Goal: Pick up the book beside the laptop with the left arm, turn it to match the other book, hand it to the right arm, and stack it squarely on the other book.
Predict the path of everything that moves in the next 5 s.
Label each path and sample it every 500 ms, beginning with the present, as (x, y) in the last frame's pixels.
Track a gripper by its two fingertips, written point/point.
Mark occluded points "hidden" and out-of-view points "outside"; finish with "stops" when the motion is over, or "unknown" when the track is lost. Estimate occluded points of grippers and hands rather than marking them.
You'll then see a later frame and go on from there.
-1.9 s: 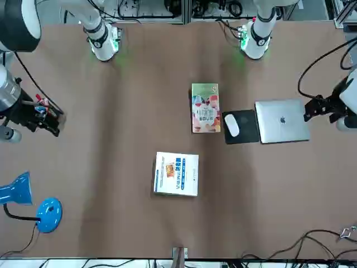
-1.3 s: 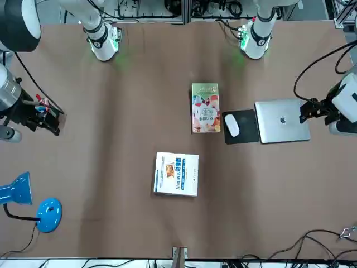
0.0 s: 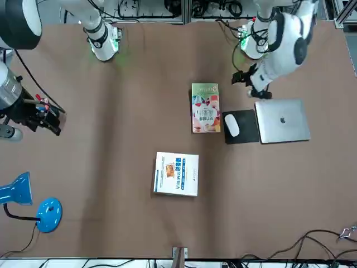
colourful book with green band: (206, 108) (206, 108) (206, 108) (206, 108) (206, 108) (206, 108) (205, 109) (205, 111) (205, 115) (205, 120) (209, 125)
left gripper: (58, 135)/(60, 131) (58, 135)/(60, 131) (64, 134)/(66, 130) (70, 133)/(73, 129) (74, 132)/(77, 128) (74, 132)/(76, 128) (73, 133)/(75, 129) (71, 133)/(74, 129) (69, 134)/(71, 130) (68, 135)/(71, 131) (78, 135)/(81, 131)
right gripper: (232, 80)/(232, 84) (216, 83)/(216, 87) (215, 86)/(216, 89) (214, 87)/(215, 90) (213, 87)/(214, 91) (212, 88)/(214, 91) (211, 88)/(213, 91) (211, 90)/(213, 92) (211, 92)/(213, 95) (213, 95)/(214, 97) (218, 99)/(220, 101)

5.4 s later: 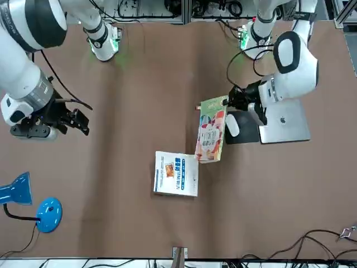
colourful book with green band: (211, 130) (217, 125) (220, 133) (214, 143) (208, 154) (195, 159) (187, 156) (185, 151) (186, 158) (187, 164) (185, 166)
left gripper: (86, 135)/(89, 131) (81, 142)/(84, 137) (78, 143)/(80, 139) (72, 141)/(75, 137) (67, 138)/(69, 134) (61, 140)/(63, 135) (59, 140)/(61, 136) (56, 141)/(58, 137) (55, 142)/(57, 138) (54, 145)/(57, 140) (54, 146)/(56, 142)
right gripper: (223, 102)/(225, 104) (232, 98)/(234, 100) (238, 107)/(239, 109) (232, 119)/(233, 122) (226, 132)/(228, 135) (214, 142)/(216, 145) (208, 146)/(210, 149) (203, 149)/(205, 152) (204, 157)/(206, 161) (205, 167)/(206, 171) (203, 172)/(204, 177)

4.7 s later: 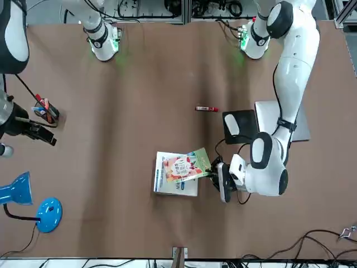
colourful book with green band: (187, 166) (184, 166) (183, 169) (181, 170) stops
left gripper: (54, 146)/(56, 141) (54, 146)/(56, 142) (52, 147)/(55, 142) (51, 147)/(54, 142) (51, 148)/(53, 143) (54, 149)/(57, 144) (83, 149)/(86, 145) (118, 166)/(121, 161) (140, 177)/(144, 174) (152, 175)/(156, 173) (165, 170)/(169, 169)
right gripper: (205, 171)/(206, 175) (202, 173)/(203, 178) (200, 176)/(201, 181) (199, 178)/(200, 183) (196, 175)/(197, 183) (196, 167)/(199, 187) (215, 158)/(223, 183) (237, 139)/(245, 157) (254, 126)/(256, 133) (271, 123)/(272, 129) (285, 113)/(287, 118)

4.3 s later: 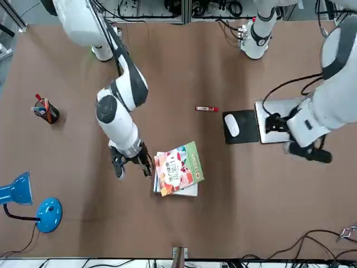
left gripper: (147, 176)/(151, 175) (160, 172)/(164, 171) (173, 167)/(177, 166) (185, 163)/(189, 161) (189, 159)/(193, 157) (189, 161)/(193, 159) (187, 165)/(191, 163) (186, 169)/(190, 166) (185, 171)/(189, 169) (183, 174)/(187, 172) (181, 177)/(185, 175)
right gripper: (265, 127)/(266, 133) (279, 117)/(281, 123) (294, 107)/(296, 112) (306, 99)/(308, 104) (307, 101)/(308, 106) (301, 104)/(303, 109) (304, 111)/(306, 116) (304, 114)/(306, 119) (302, 112)/(304, 117) stops

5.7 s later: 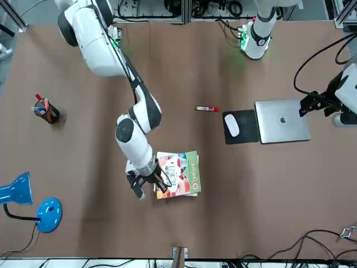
left gripper: (163, 192)/(167, 189) (158, 196)/(161, 193) (158, 195)/(161, 192) (159, 190)/(163, 187) (161, 187)/(165, 184) (162, 186)/(165, 182) (162, 184)/(165, 180) (162, 182)/(166, 179) (162, 182)/(166, 179) (165, 179)/(169, 176) (162, 188)/(165, 183)

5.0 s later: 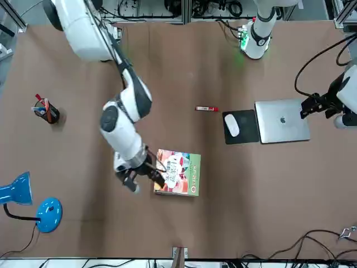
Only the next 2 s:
left gripper: (162, 188)/(165, 183) (115, 187)/(117, 182) (82, 165)/(84, 160) (52, 138)/(55, 133) (34, 121)/(37, 117)

